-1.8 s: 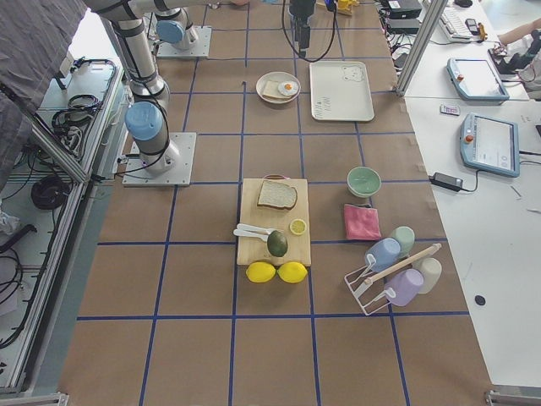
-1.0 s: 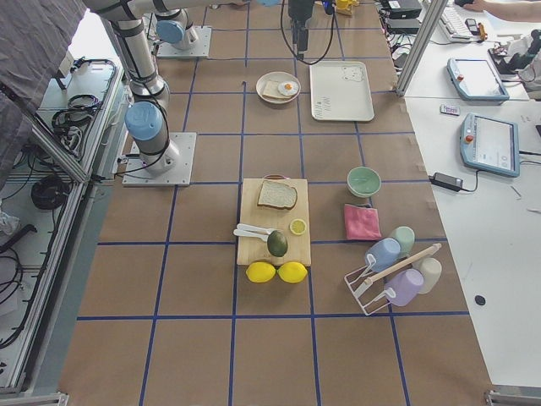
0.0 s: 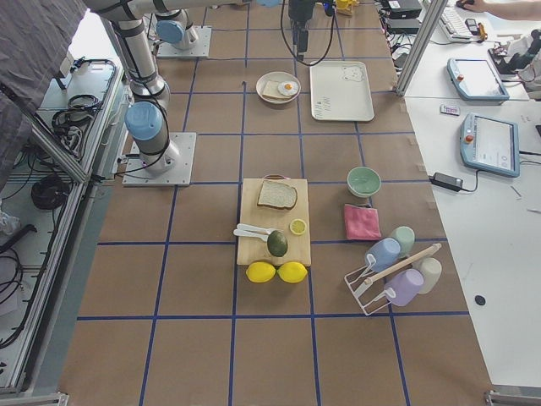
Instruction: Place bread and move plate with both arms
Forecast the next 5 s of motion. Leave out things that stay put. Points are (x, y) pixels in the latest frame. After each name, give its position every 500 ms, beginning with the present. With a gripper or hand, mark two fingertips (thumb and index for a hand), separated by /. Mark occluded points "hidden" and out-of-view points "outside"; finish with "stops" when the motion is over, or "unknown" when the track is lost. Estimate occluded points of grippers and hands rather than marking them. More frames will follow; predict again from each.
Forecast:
left gripper: (300, 61)/(300, 58) (300, 62)/(300, 59) (298, 76)/(298, 72) (292, 117)/(292, 113) (285, 159)/(286, 155) (281, 183)/(282, 178) (277, 196)/(278, 190) (275, 196)/(276, 191) (274, 197)/(275, 193) (273, 198)/(274, 195) (275, 191)/(276, 189)
human hand: (464, 8)/(456, 4) (463, 8)/(455, 4) (462, 8)/(455, 4) (462, 8)/(454, 4) (462, 8)/(454, 4) (462, 8)/(454, 4) (462, 8)/(455, 4) (462, 8)/(455, 4) (462, 8)/(455, 4) (462, 8)/(455, 4) (473, 17)/(466, 14)

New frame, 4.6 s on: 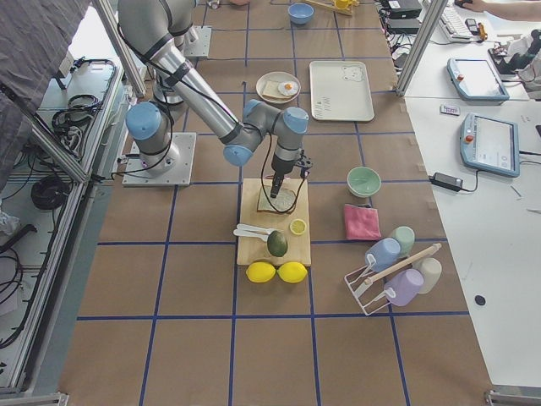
bread slice with brown crust: (276, 200) (281, 192) (285, 184) (292, 167) (293, 109) (281, 81) (276, 79) (276, 80) stops
left gripper: (273, 198)/(274, 195) (276, 189)/(277, 186) (280, 179)/(280, 177) (286, 161)/(287, 158) (287, 103)/(288, 100) (277, 74)/(277, 72) (272, 73)/(272, 70) (272, 75)/(272, 72) (273, 77)/(273, 75) (275, 78)/(275, 76) (284, 77)/(284, 74)
human hand: (462, 8)/(455, 4) (477, 21)/(470, 18) (491, 35)/(485, 32) (503, 46)/(498, 43) stops

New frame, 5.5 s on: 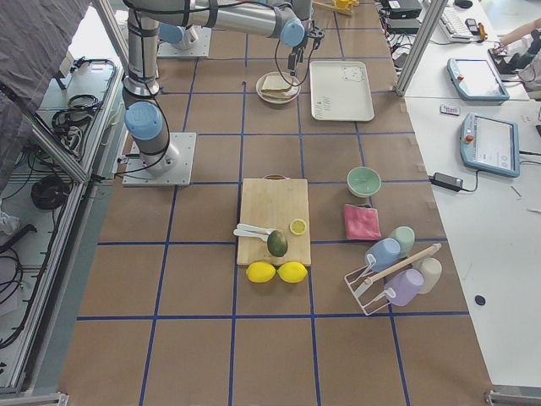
bread slice with brown crust: (276, 83) (276, 83) (276, 83) (276, 83) (276, 83) (276, 83) (276, 82) (276, 80) (289, 75) (303, 72) (322, 74)
round cream plate: (278, 87) (278, 87) (278, 87) (278, 87) (278, 87) (278, 87) (278, 86) (277, 84) (290, 79) (304, 77) (323, 78)
bread slice with fried egg: (279, 89) (279, 89) (279, 89) (279, 89) (279, 89) (279, 89) (279, 88) (278, 86) (291, 81) (305, 78) (324, 80)
left gripper: (292, 76)/(292, 72) (310, 75)/(310, 71) (310, 70)/(310, 66) (307, 63)/(307, 60) (303, 58)/(303, 55) (301, 56)/(301, 53) stops
right gripper: outside outside outside outside (278, 63)/(278, 60) (277, 71)/(277, 68) (277, 74)/(277, 72) (277, 72)/(277, 69) (286, 68)/(286, 65) (298, 65)/(298, 62) (316, 66)/(316, 64)

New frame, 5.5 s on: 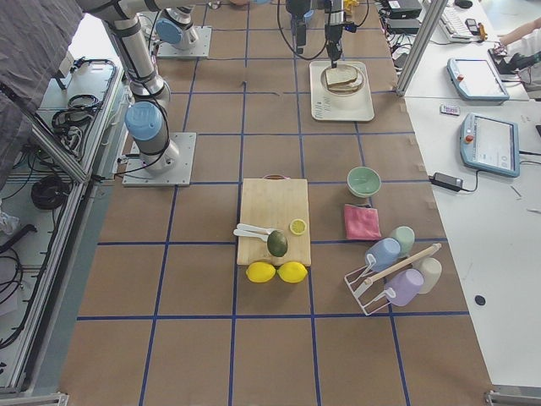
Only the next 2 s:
right gripper: (334, 68)/(334, 65) (334, 67)/(332, 63) (336, 58)/(330, 54) outside outside

